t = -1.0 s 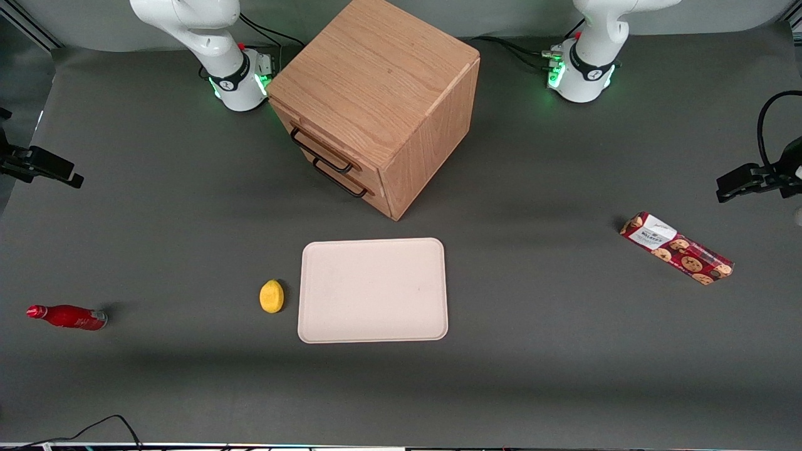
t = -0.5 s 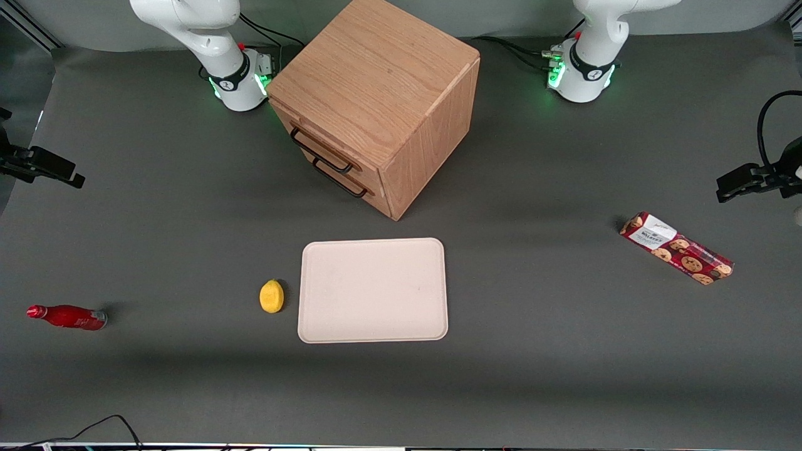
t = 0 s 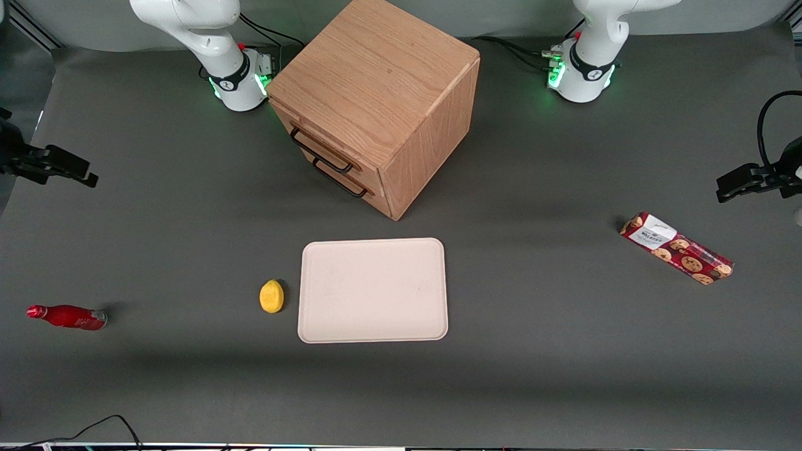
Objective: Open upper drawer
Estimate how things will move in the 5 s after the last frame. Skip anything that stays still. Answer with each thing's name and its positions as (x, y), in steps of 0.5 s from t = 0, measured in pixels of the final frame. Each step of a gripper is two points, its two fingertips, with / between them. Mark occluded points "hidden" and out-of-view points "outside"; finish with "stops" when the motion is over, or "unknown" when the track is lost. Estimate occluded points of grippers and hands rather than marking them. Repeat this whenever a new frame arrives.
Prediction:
wooden upper drawer with black handle: (362, 108) (362, 108) (362, 108) (362, 108) (362, 108) (362, 108) (362, 108) (361, 109) (359, 112) (355, 116) (347, 126)
gripper: (50, 181)/(96, 183) (135, 184)/(178, 167) (196, 183)/(230, 155) (259, 180)/(287, 149) (283, 180)/(310, 150) (296, 180)/(321, 151) (298, 181)/(323, 152) (301, 186)/(325, 157) (301, 189)/(325, 161) (297, 194)/(322, 166) (287, 202)/(312, 175)

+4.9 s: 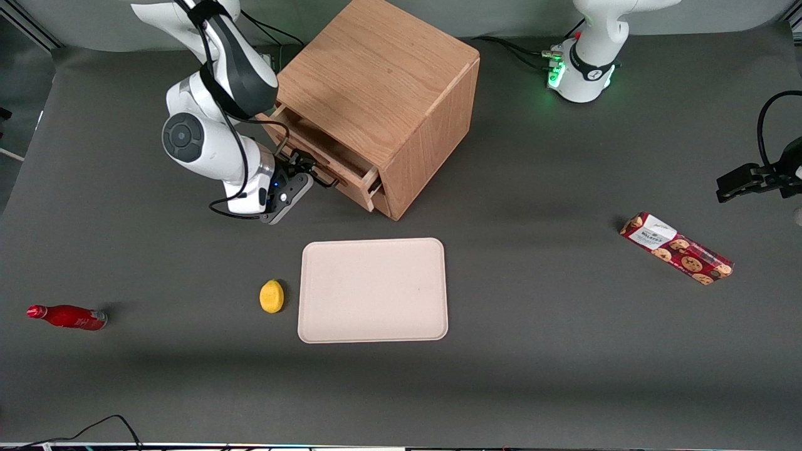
wooden upper drawer with black handle: (348, 124) (337, 138) (327, 150) (318, 160) (310, 169) (302, 179) (295, 186) stops
gripper: (288, 201)/(313, 174) (270, 212)/(297, 186) (260, 223)/(288, 198) (248, 236)/(276, 212) (239, 245)/(269, 222) (230, 256)/(260, 233) (222, 265)/(253, 242) (219, 268)/(250, 245) (205, 258)/(237, 233) (120, 234)/(160, 214) (18, 185)/(68, 178)

